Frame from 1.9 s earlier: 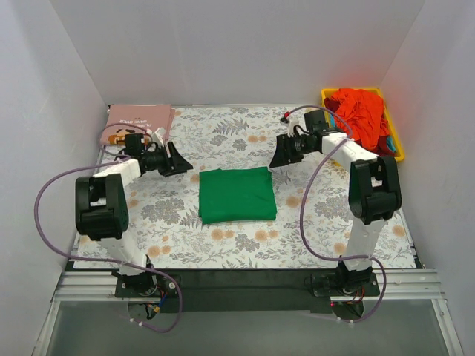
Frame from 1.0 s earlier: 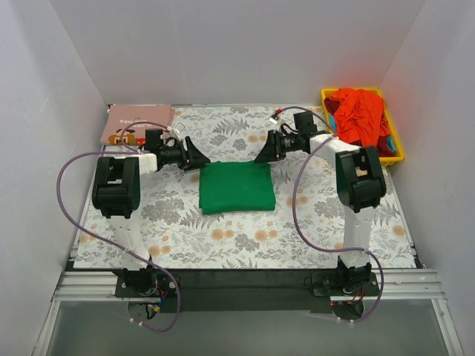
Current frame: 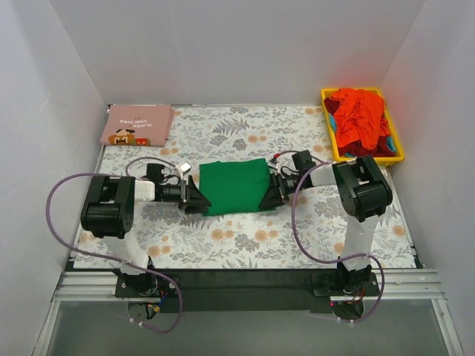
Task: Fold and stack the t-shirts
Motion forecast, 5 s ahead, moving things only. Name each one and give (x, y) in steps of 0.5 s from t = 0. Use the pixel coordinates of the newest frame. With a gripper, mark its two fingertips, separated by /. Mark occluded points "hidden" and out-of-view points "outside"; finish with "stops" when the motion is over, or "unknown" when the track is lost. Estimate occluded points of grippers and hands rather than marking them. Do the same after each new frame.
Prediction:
green folded t-shirt: (237, 187) (237, 187) (237, 187) (237, 187) (237, 187) (238, 185) (237, 185) (236, 185) (225, 180) (206, 153) (180, 126)
robot's left gripper: (208, 209)/(211, 204) (152, 177)/(159, 166) (143, 193)/(155, 178) (147, 195)/(161, 181) (160, 191)/(171, 177) (187, 195)/(196, 178) (203, 185)/(212, 167) (206, 179)/(213, 167) (203, 168)/(204, 166) (189, 132)/(191, 131) (166, 101)/(168, 101)
robot's right gripper: (258, 206)/(260, 207) (232, 182)/(238, 175) (202, 209)/(204, 201) (204, 216)/(205, 209) (206, 209)/(206, 209) (208, 193)/(208, 193) (204, 185)/(204, 185) (203, 185)/(203, 185) (202, 192)/(209, 178) (236, 183)/(247, 166) (238, 188)/(248, 171)

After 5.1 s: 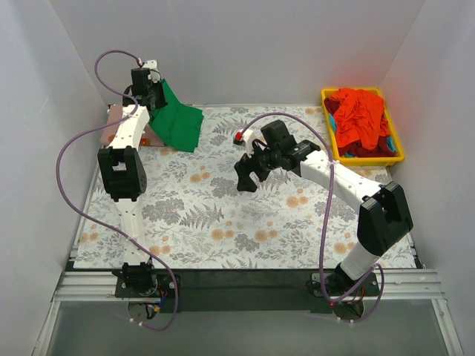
green folded t-shirt: (175, 121) (174, 120) (162, 113) (162, 112) (160, 108) (152, 108) (147, 113) (144, 113) (138, 120) stops
robot's left gripper: (164, 100)/(166, 100) (164, 99)/(166, 99) (154, 91)/(156, 91) (154, 87)/(156, 87) (153, 86)/(155, 86) (140, 84)/(142, 84) (132, 90)/(134, 90) (125, 90)/(127, 91) (105, 86)/(123, 90) (92, 81)/(118, 86) (152, 107)/(177, 106)
robot's right gripper: (237, 188)/(248, 171) (237, 190)/(247, 173) (236, 190)/(246, 174) (236, 191)/(246, 175) (236, 191)/(246, 176) (236, 192)/(246, 176) (236, 193)/(246, 179) (235, 193)/(245, 179) (234, 193)/(245, 179) (241, 183)/(252, 169) (303, 147)/(323, 138)

